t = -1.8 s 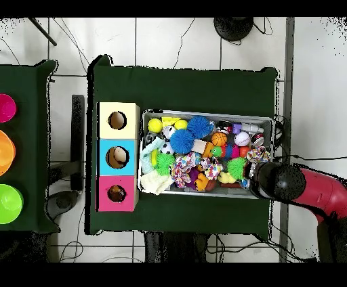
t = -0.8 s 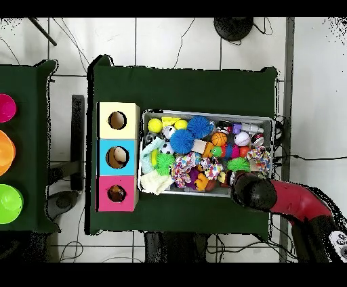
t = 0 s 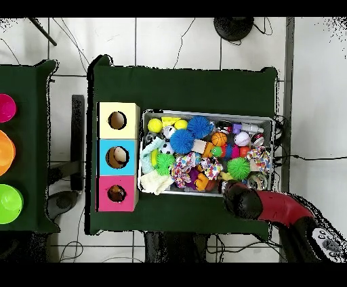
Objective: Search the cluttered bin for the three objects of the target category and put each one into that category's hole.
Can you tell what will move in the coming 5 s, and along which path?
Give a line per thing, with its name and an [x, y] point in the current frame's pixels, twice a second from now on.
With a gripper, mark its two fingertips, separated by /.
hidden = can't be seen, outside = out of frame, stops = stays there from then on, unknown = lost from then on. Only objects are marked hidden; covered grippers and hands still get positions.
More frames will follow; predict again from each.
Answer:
gripper: [224, 182]/[234, 184] [226, 187]/[236, 189] [230, 185]/[239, 187] [233, 178]/[242, 180] [233, 178]/[242, 180] [231, 182]/[241, 184] [232, 181]/[243, 183] [230, 178]/[240, 180] [221, 180]/[231, 182] [217, 182]/[227, 184] [219, 178]/[229, 180]

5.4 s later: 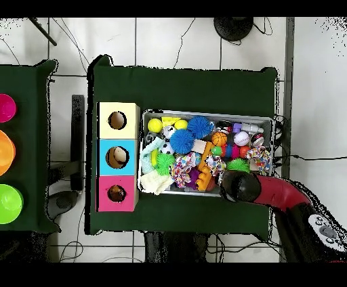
small yellow plush toy: hidden hidden hidden [231, 174] [231, 174] [230, 170] [233, 162] [235, 155] [221, 150] [188, 151] [158, 165]
multicolored dotted cloth: [216, 166] [218, 168] [219, 169] [219, 169] [219, 169] [219, 168] [220, 167] [223, 175] [222, 175] hidden [223, 175]
gripper: [220, 177]/[230, 180] [223, 180]/[232, 182] [228, 180]/[237, 181] [226, 179]/[235, 180] [227, 179]/[230, 179] [229, 177]/[232, 177] [235, 169]/[238, 169] [239, 164]/[242, 165] [224, 158]/[228, 158] [191, 161]/[195, 161] [163, 174]/[166, 174]

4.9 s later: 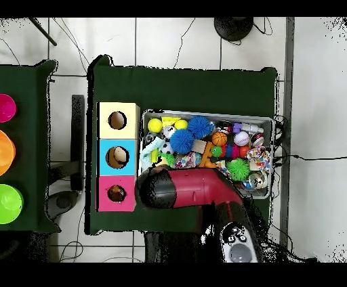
small yellow plush toy: [162, 162] [142, 175] [124, 184] [117, 189] [122, 188] [122, 188] [122, 189] [121, 189] [118, 190] [113, 191] [114, 190]
gripper: [171, 170]/[174, 170] [149, 182]/[152, 183] [129, 190]/[132, 190] [123, 196]/[126, 197] [128, 195]/[130, 196] [127, 195]/[130, 196] [127, 195]/[130, 196] [126, 195]/[129, 196] [122, 196]/[125, 197] [118, 197]/[120, 198] [117, 196]/[120, 198]

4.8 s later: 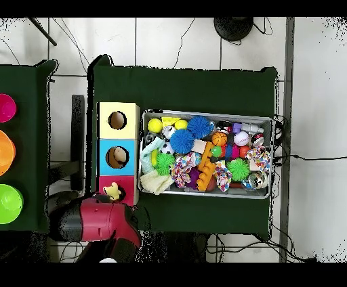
small yellow plush toy: [112, 191] [118, 189] [122, 187] [121, 187] [119, 189] [116, 191] hidden hidden hidden hidden hidden
gripper: [117, 197]/[120, 198] [122, 194]/[125, 196] [121, 191]/[131, 196] [122, 191]/[132, 196] [116, 198]/[127, 203] [110, 202]/[121, 208] [125, 190]/[136, 197] [155, 174]/[161, 178] [158, 175]/[158, 175] [155, 174]/[155, 174] [151, 176]/[151, 176]

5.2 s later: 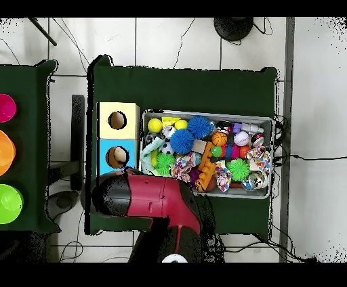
gripper: [149, 177]/[149, 177] [144, 179]/[144, 179] [137, 179]/[137, 179] [128, 183]/[128, 183] [126, 184]/[126, 184] [127, 182]/[127, 182] [126, 183]/[126, 183] [125, 188]/[125, 188] [124, 197]/[124, 197] [130, 191]/[130, 191] [162, 166]/[171, 172]

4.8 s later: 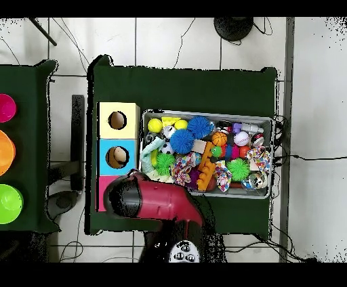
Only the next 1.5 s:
gripper: [146, 174]/[156, 180] [184, 151]/[194, 158] [208, 129]/[218, 135] [204, 120]/[215, 124]

